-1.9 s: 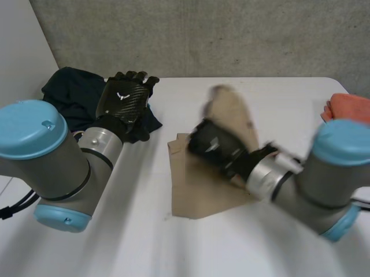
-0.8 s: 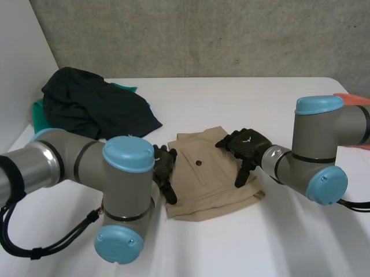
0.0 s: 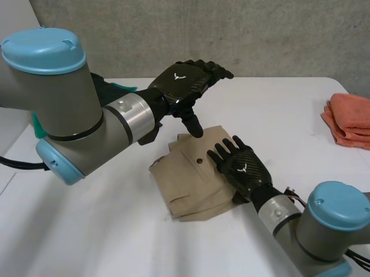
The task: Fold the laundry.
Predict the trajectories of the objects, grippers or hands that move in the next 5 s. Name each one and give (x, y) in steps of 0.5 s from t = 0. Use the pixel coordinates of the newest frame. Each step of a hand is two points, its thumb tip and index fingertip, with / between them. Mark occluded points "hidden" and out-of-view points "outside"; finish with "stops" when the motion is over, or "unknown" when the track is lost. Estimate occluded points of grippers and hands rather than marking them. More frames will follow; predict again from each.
tan shorts: (206, 175) (200, 137) (261, 127) (323, 118) (347, 114) stops
dark navy shorts: (97, 109) (97, 109) (97, 109) (97, 109) (97, 109) (97, 109) (119, 73) (189, 122) (225, 170) (222, 146) (182, 118)
left robot hand: (199, 135)/(232, 76) (198, 127)/(231, 66) (203, 122)/(238, 56) (208, 116)/(245, 46) (151, 80)/(162, 17) (96, 93)/(96, 56) (100, 59)/(104, 37) (162, 100)/(176, 68) (171, 163)/(189, 121) (155, 138)/(168, 109) (129, 84)/(139, 56)
right robot hand: (235, 201)/(209, 152) (228, 136)/(215, 107) outside outside (287, 100)/(263, 48) (281, 146)/(254, 98) (286, 171)/(258, 123) (304, 159)/(284, 107) (296, 159)/(273, 116) (271, 146)/(259, 110) (268, 112)/(254, 72)

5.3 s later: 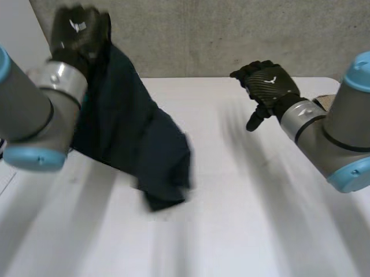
dark navy shorts: (131, 130) (161, 152) (185, 170) (183, 164) (180, 140) (191, 103) (192, 136) (185, 158) (185, 158) (189, 154) (202, 149)
left robot hand: (101, 65)/(108, 36) (142, 103)/(159, 66) (161, 166)/(183, 109) (177, 180)/(194, 139) (172, 154)/(183, 122) outside (133, 64)/(133, 6) (125, 72)/(126, 9) (128, 178)/(136, 139) (116, 186)/(128, 154) (121, 132)/(131, 106)
right robot hand: (249, 129)/(231, 75) (268, 142)/(243, 91) (282, 154)/(248, 109) (264, 150)/(240, 121) (262, 117)/(247, 99) outside (261, 72)/(262, 15) (258, 95)/(244, 39) (255, 156)/(240, 124) (277, 165)/(261, 140) (290, 131)/(276, 109)

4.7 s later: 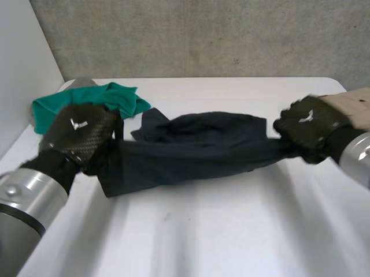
dark navy shorts: (192, 151) (208, 148) (195, 40) (199, 145) (195, 186) (195, 186) (195, 186) (194, 185) (190, 183) stops
left robot hand: (108, 163)/(120, 130) (131, 111)/(139, 89) (106, 30)/(110, 6) (127, 193)/(142, 162) (123, 179)/(146, 133) (138, 144)/(150, 122) (134, 149)/(147, 128) (141, 150)/(155, 125) (130, 145)/(141, 124) (136, 146)/(149, 121) (127, 147)/(137, 124)
right robot hand: (292, 155)/(276, 128) (289, 115)/(276, 96) (280, 24)/(273, 0) (270, 182)/(255, 159) (283, 222)/(267, 197) (282, 221)/(265, 197) (281, 219)/(263, 194) (280, 219)/(262, 194) stops

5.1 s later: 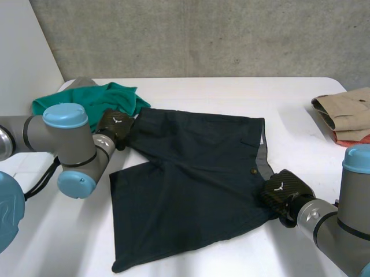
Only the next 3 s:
dark navy shorts: (187, 184) (184, 184) (187, 180) (189, 177) (194, 171) (202, 165) (204, 164)
left robot hand: (124, 147)/(134, 125) (114, 150)/(124, 119) (129, 188)/(140, 156) (143, 226)/(157, 193) (152, 201)/(165, 170) (156, 133)/(167, 108) (163, 117)/(180, 73)
right robot hand: (277, 218)/(261, 194) (278, 214)/(261, 192) (279, 200)/(263, 175) (280, 186)/(264, 159) (277, 168)/(262, 141) (271, 146)/(259, 123) (268, 147)/(253, 123)

